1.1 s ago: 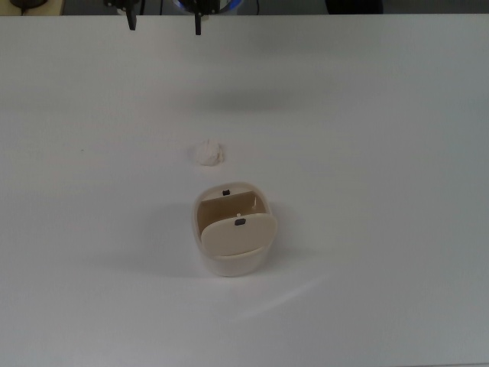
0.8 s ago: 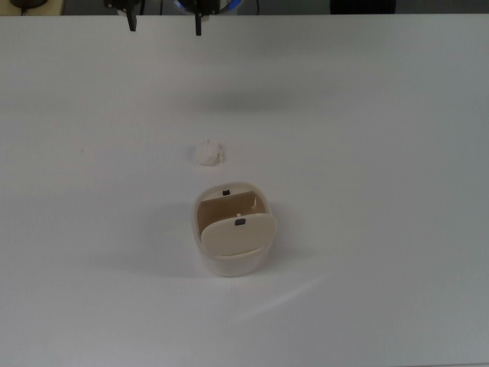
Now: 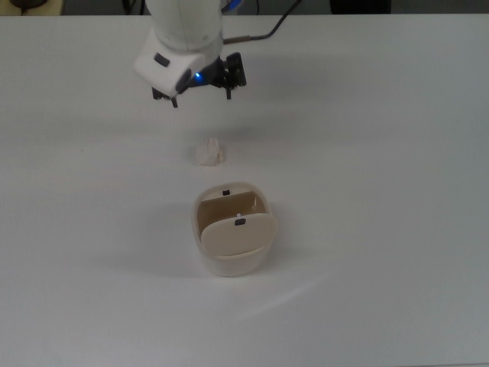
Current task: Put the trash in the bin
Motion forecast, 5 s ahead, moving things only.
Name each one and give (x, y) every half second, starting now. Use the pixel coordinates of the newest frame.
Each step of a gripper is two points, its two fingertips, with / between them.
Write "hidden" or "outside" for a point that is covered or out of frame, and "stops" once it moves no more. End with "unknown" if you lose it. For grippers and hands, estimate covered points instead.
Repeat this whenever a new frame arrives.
crumpled white paper ball: (209, 153) (208, 154) (205, 156) (205, 169) (200, 157) (210, 181) (233, 221) (238, 223) stops
gripper: (178, 102)/(226, 95) (184, 134)/(227, 126) (188, 150)/(216, 144) (193, 165)/(214, 160) (187, 156)/(211, 152) (189, 169)/(226, 168) (180, 163)/(235, 164) (164, 96)/(219, 101) (149, 28)/(207, 35) (136, 21)/(194, 29) (135, 21)/(194, 27)

